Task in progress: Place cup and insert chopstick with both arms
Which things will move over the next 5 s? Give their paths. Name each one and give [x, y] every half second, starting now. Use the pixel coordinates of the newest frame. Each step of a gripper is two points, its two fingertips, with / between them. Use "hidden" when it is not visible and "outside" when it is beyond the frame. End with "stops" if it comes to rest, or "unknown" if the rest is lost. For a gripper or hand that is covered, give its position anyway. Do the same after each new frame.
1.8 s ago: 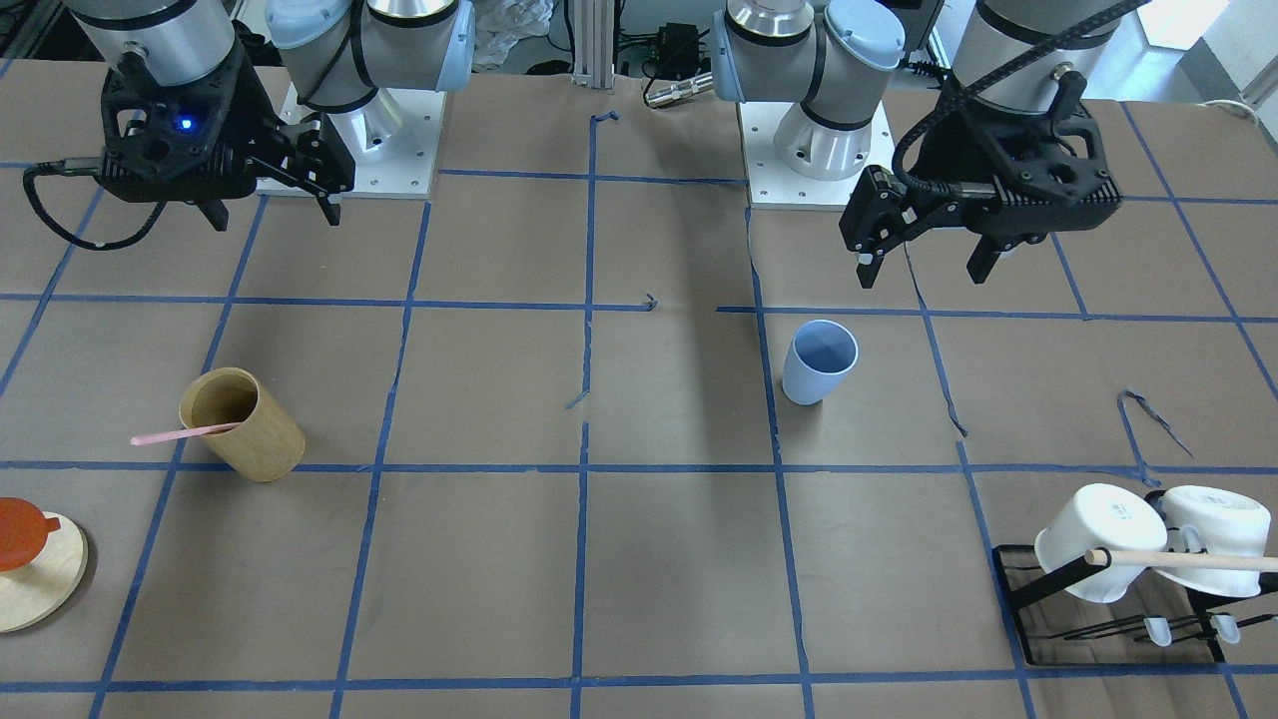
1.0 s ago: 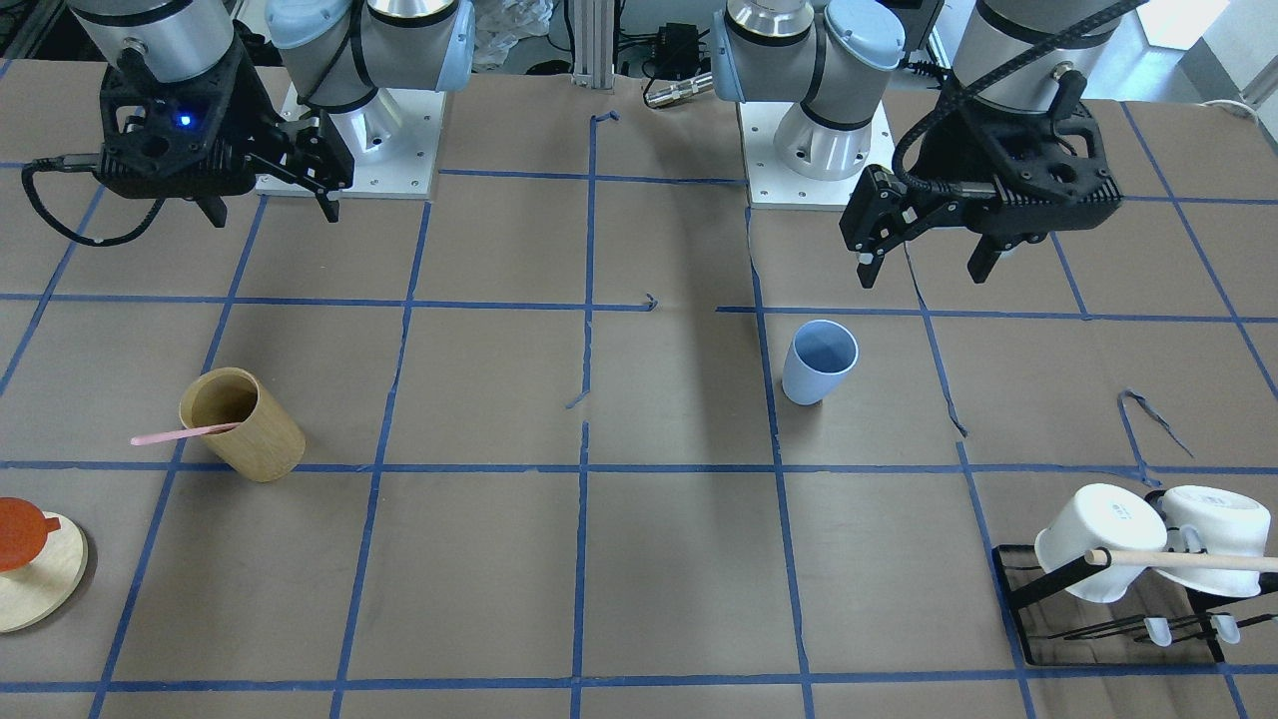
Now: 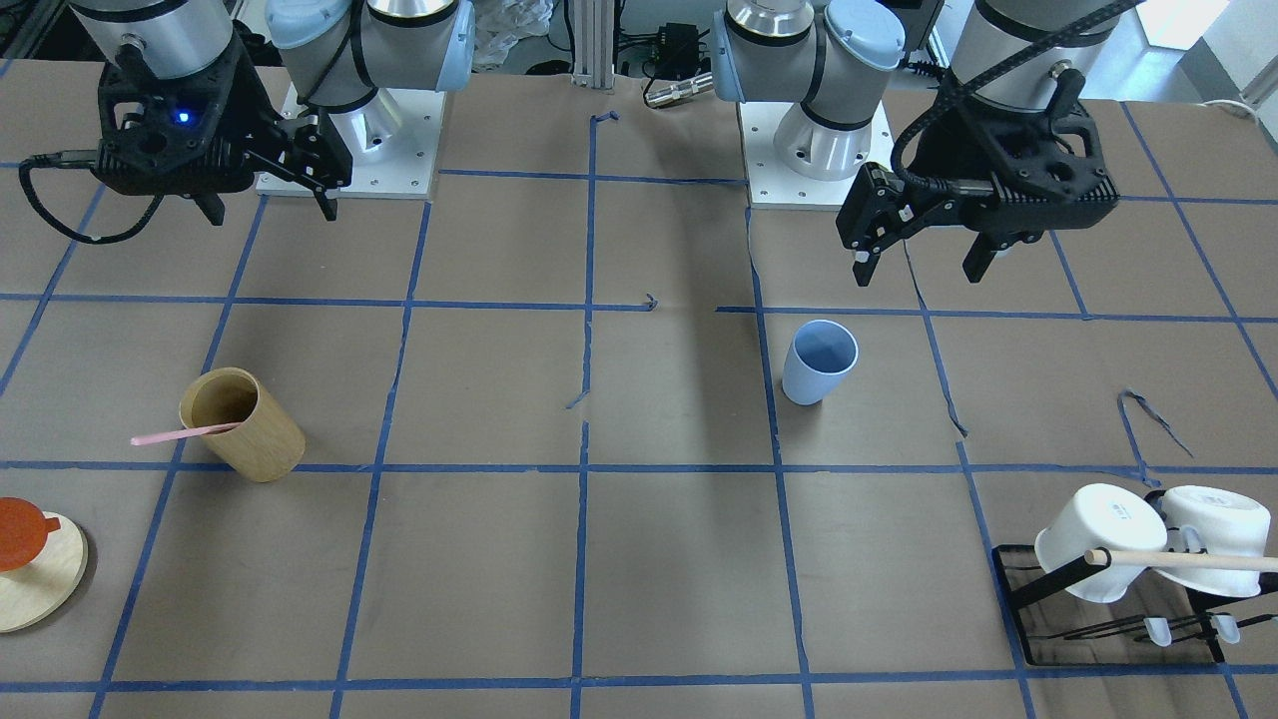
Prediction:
light blue cup: [819, 362] [819, 362] [819, 362] [819, 362] [819, 362] [819, 362] [819, 362] [819, 362] [807, 373] [752, 405] [662, 451]
robot's left gripper: [964, 275]/[864, 279] [963, 277]/[863, 281] [960, 283]/[861, 287] [934, 282]/[842, 284] [916, 305]/[842, 305] [910, 328]/[844, 329] [900, 339]/[838, 344] [883, 346]/[830, 351] [849, 365]/[844, 365] [786, 386]/[782, 386] [696, 432]/[692, 432]
robot's right gripper: [330, 215]/[227, 219] [329, 213]/[226, 217] [330, 213]/[226, 217] [296, 236]/[193, 230] [222, 340]/[123, 323] [204, 422]/[114, 403] [180, 435]/[122, 420] [170, 448]/[126, 435] [156, 449]/[136, 444] [152, 451]/[144, 449] [114, 444]/[106, 442]

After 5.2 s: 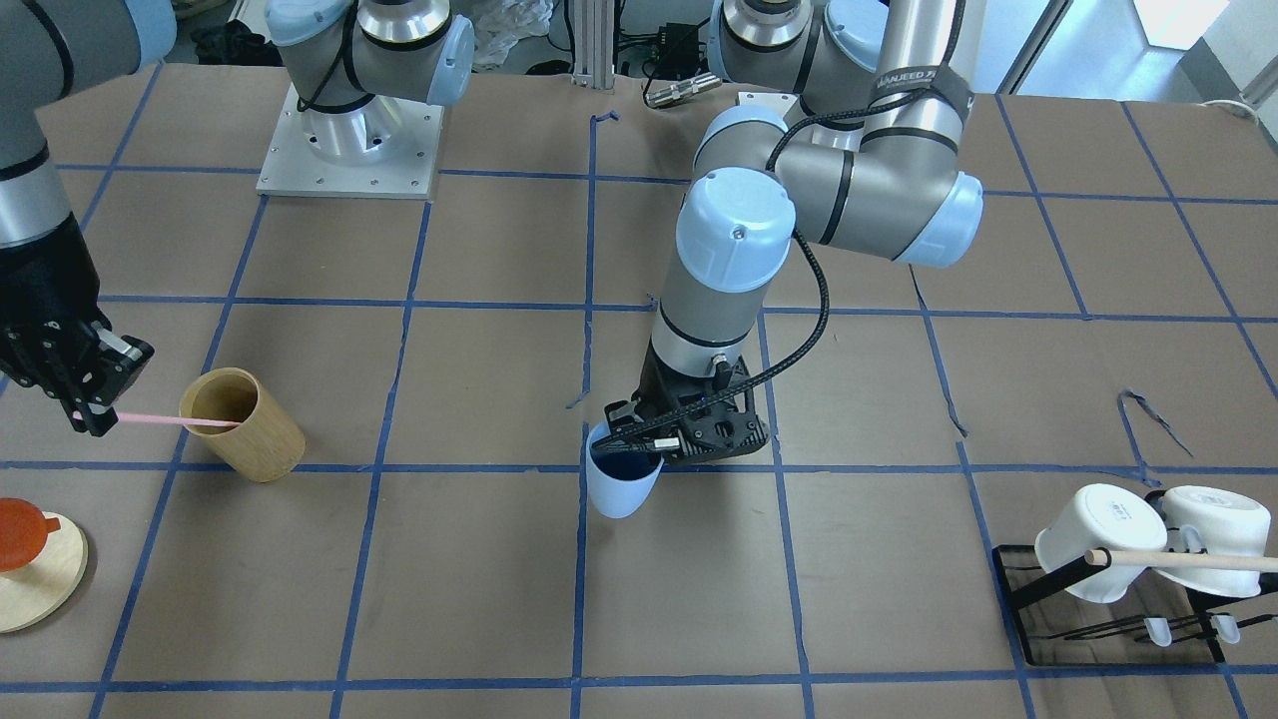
light blue cup: [621, 471] [597, 480] [581, 485] stops
pink chopstick: [172, 419] [196, 381] [235, 354] [321, 370] [424, 401] [512, 428] [534, 440] [557, 453] [569, 487] [571, 510] [570, 511]
robot's left gripper: [660, 455]/[656, 456] [626, 472]/[621, 472] [622, 469]/[602, 471] [671, 464]/[608, 470] [828, 401]/[735, 402] [929, 327]/[830, 327] [957, 291]/[858, 293] [957, 281]/[858, 283] [964, 275]/[864, 278] [971, 272]/[869, 274] [968, 258]/[866, 260]
robot's right gripper: [104, 429]/[94, 427] [91, 358]/[79, 356] [170, 344]/[158, 343] [250, 356]/[239, 354] [399, 402]/[389, 401] [505, 414]/[494, 412] [547, 440]/[537, 439] [555, 439]/[546, 438] [577, 430]/[514, 422] [543, 359]/[425, 340] [440, 311]/[326, 296]

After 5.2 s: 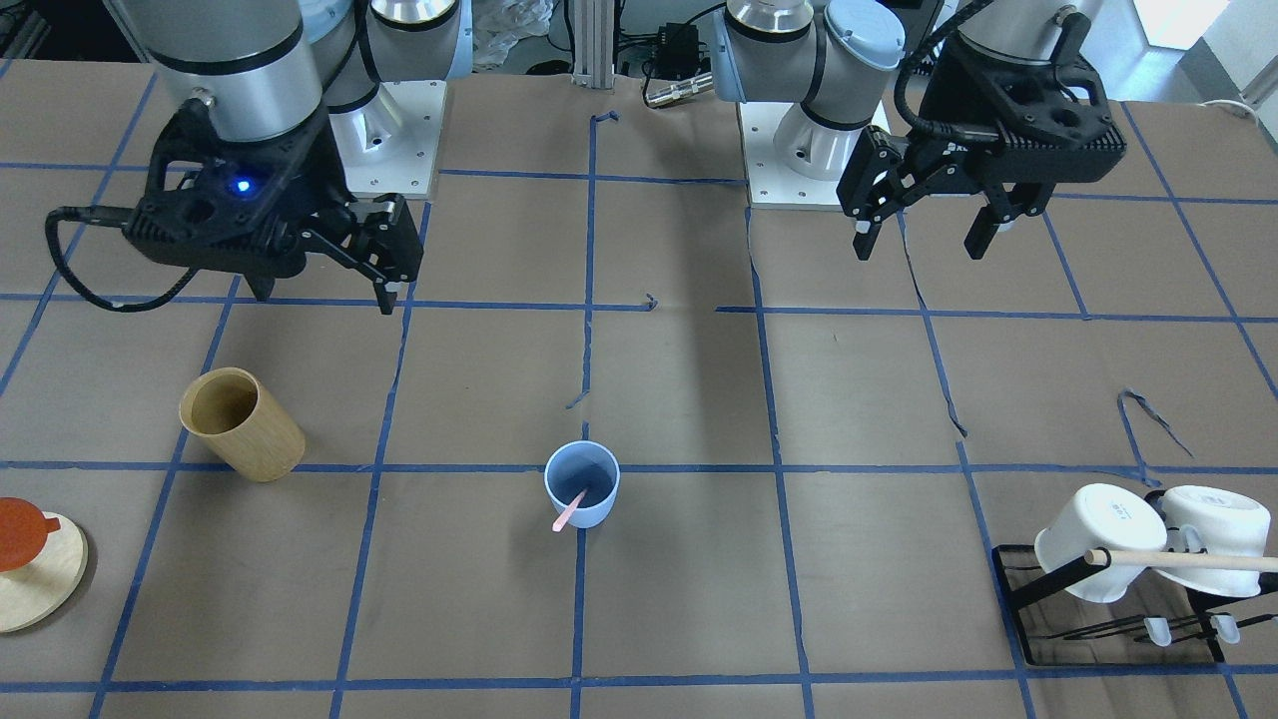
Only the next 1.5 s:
robot's right gripper: [389, 306]/[277, 294] [272, 277]/[160, 274] [255, 231]/[149, 228] [286, 226]/[183, 222]

